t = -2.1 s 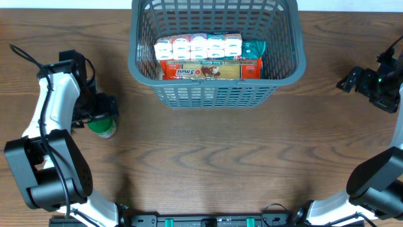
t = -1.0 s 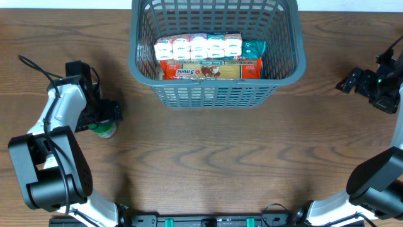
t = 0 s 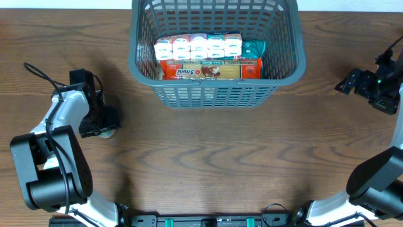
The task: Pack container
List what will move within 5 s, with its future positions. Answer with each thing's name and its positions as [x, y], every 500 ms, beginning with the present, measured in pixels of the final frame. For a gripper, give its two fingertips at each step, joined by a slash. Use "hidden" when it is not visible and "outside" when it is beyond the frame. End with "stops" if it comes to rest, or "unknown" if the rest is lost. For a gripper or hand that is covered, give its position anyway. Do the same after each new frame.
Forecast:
green-lidded jar: [103, 126] [104, 127] hidden [175, 23] [171, 62] [168, 63] stops
robot's left gripper: [96, 132]/[116, 128] [95, 128]/[114, 123] [71, 63]/[95, 58] [163, 17]/[182, 35] [172, 43]/[187, 61] outside/[150, 24] outside/[49, 61] [11, 139]/[47, 116] [41, 147]/[80, 134] [54, 146]/[90, 147] [41, 154]/[76, 153]

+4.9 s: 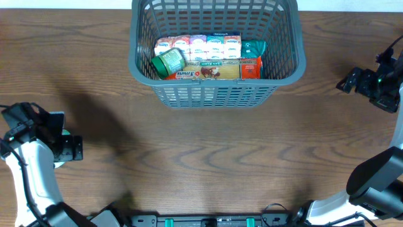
pale mint wipes packet: [57, 149] [57, 149] [57, 149] [59, 135] [62, 112] [65, 89] hidden hidden hidden hidden [184, 28]
robot's left gripper: [42, 153]/[77, 151] [42, 151]/[75, 151] [46, 147]/[78, 147] [48, 148]/[78, 146] [57, 148]/[70, 146] [61, 117]/[67, 115] outside [189, 18]/[192, 23] [180, 16]/[197, 43] [86, 23]/[128, 38] [63, 81]/[110, 89]
robot's right gripper: [342, 87]/[372, 102] [342, 87]/[372, 103] [342, 88]/[371, 105] [341, 90]/[370, 107] [339, 94]/[368, 111] [339, 94]/[368, 112] [339, 94]/[368, 112] [338, 94]/[367, 112] [338, 92]/[367, 110] [325, 47]/[359, 51] [335, 42]/[378, 47]

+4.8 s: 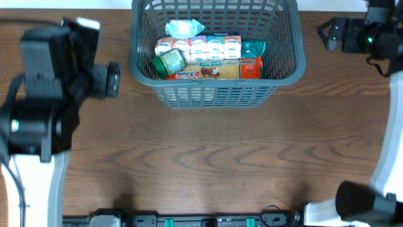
robot's left gripper: [65, 60]/[111, 70] [65, 120]/[110, 125] [56, 147]/[102, 149] [55, 148]/[101, 149] [55, 147]/[101, 149] [55, 147]/[101, 149] [55, 148]/[101, 149] [55, 148]/[101, 149] [55, 148]/[101, 149] [68, 152]/[112, 155] [103, 126]/[139, 131]
robot's right gripper: [325, 32]/[364, 35] [318, 89]/[361, 91] [307, 142]/[347, 146] [304, 157]/[343, 161] [305, 158]/[344, 162] [298, 147]/[338, 145] [277, 127]/[313, 121] [275, 130]/[310, 124] stops

